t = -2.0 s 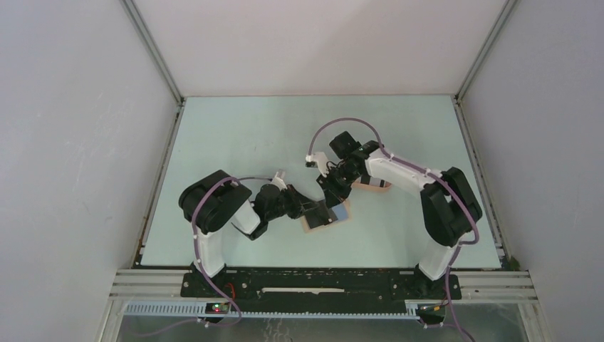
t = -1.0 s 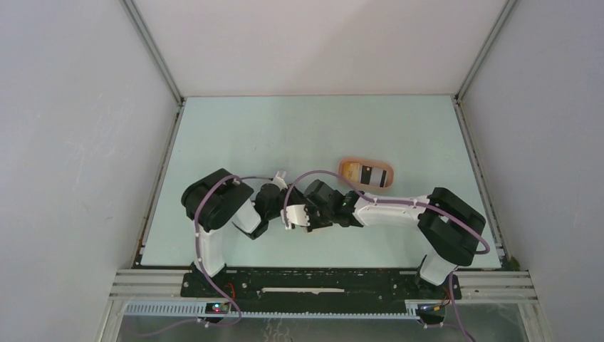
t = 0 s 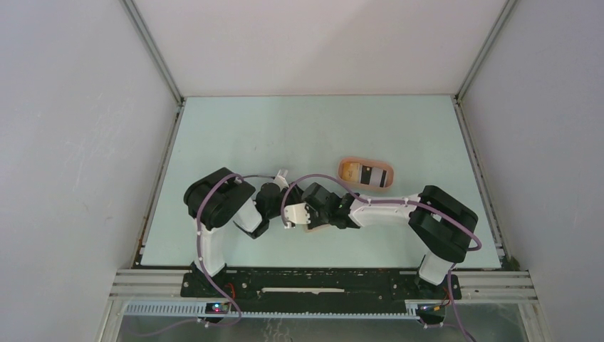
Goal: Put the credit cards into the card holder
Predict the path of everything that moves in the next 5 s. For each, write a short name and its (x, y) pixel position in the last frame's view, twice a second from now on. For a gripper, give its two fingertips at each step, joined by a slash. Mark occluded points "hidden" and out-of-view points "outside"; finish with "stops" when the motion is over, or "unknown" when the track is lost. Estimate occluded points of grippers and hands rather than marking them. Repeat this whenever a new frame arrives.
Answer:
robot's left gripper: (321, 204)/(323, 202) (321, 203)/(323, 201) (319, 200)/(322, 197) (308, 186)/(313, 185) (278, 177)/(296, 183) (271, 185)/(290, 189) (282, 191)/(299, 192) (289, 193)/(304, 194) (296, 198)/(307, 198) (299, 200)/(309, 200) (303, 201)/(310, 202)
robot's right gripper: (319, 210)/(319, 210) (324, 208)/(324, 208) (328, 206)/(328, 206) (335, 196)/(337, 184) (335, 209)/(340, 190) (329, 205)/(339, 199) (335, 207)/(343, 205) stops

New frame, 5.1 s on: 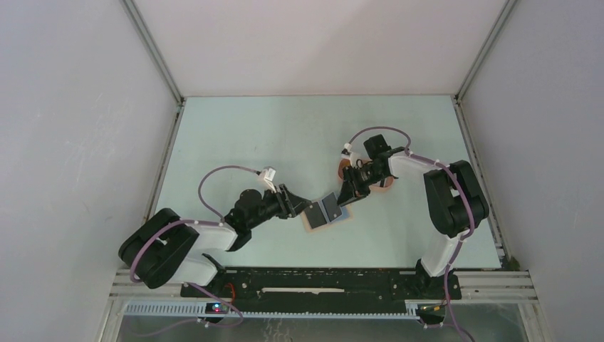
black credit card: (331, 207) (328, 208) (325, 209) (322, 211) (318, 214) stops
robot's left gripper: (304, 202)/(311, 202) (306, 206)/(314, 205) (310, 207)/(319, 206) (313, 208)/(322, 205) (313, 207)/(320, 205) (293, 196)/(304, 197) (268, 177)/(291, 183) (264, 168)/(289, 175) (251, 172)/(277, 184) stops
robot's right gripper: (338, 204)/(340, 204) (336, 205)/(337, 205) (328, 210)/(329, 210) (325, 212)/(328, 213) (322, 215)/(324, 215) (344, 184)/(348, 179) (360, 161)/(370, 156) (356, 164)/(365, 166) (354, 170)/(363, 173) (351, 169)/(359, 172) (351, 169)/(355, 171)

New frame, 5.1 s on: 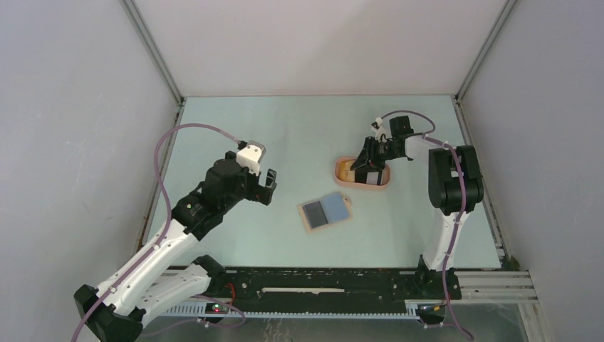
robot's left gripper: (249, 172)/(275, 183) (249, 172)/(275, 183) (249, 172)/(275, 184) (249, 172)/(275, 184) (249, 172)/(275, 184) (249, 172)/(275, 184) (249, 172)/(275, 184) (249, 172)/(275, 184) (249, 172)/(275, 184) (270, 171)/(291, 185) (310, 197)/(319, 222)
robot's right gripper: (351, 169)/(354, 171) (348, 168)/(352, 171) (341, 171)/(348, 175) (341, 171)/(347, 175) (347, 169)/(352, 173) (353, 168)/(356, 172) (357, 169)/(359, 171) (361, 171)/(361, 171) (372, 168)/(372, 168) (376, 156)/(376, 156) (353, 196)/(353, 196)

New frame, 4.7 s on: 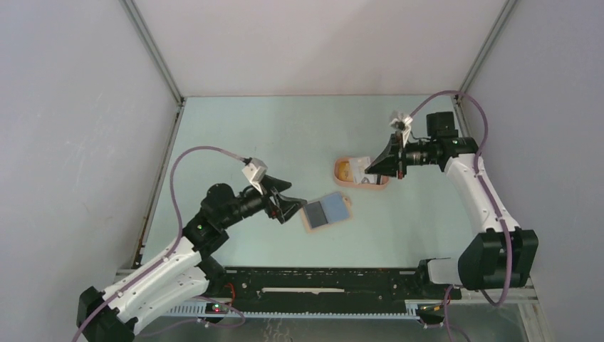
white credit card: (361, 168) (354, 188) (348, 208) (342, 213) (339, 205) (338, 210) (338, 208) (335, 208) stops
robot's left gripper: (293, 185)/(306, 200) (317, 204)/(323, 230) (332, 216)/(335, 231) (343, 216)/(343, 216) (337, 211)/(337, 211) (335, 217)/(335, 217) (334, 213)/(334, 213) (309, 198)/(321, 212) (295, 206)/(307, 210) (298, 215)/(307, 217) (298, 218)/(307, 219)
robot's right gripper: (365, 170)/(365, 170) (352, 210)/(352, 210) (352, 214)/(352, 214) (349, 212)/(349, 212) (348, 213)/(343, 200) (338, 205)/(337, 200) (336, 201)/(336, 201) stops

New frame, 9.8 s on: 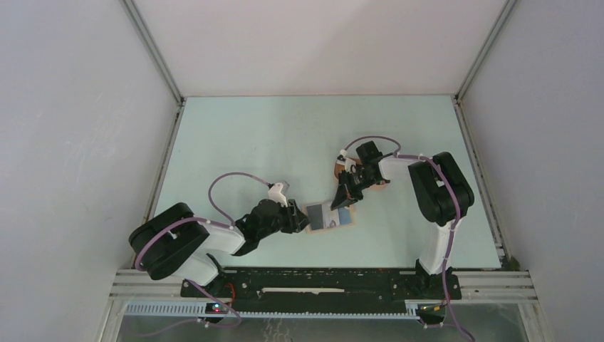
robot's right gripper: (332, 208)/(332, 208) (332, 208)/(332, 208) (329, 209)/(329, 209) (326, 208)/(327, 209) (328, 208)/(332, 208) (329, 210)/(335, 210) (331, 211)/(338, 210) (333, 214)/(336, 213) (331, 216)/(334, 215) (333, 217)/(336, 217) (327, 220)/(329, 219)

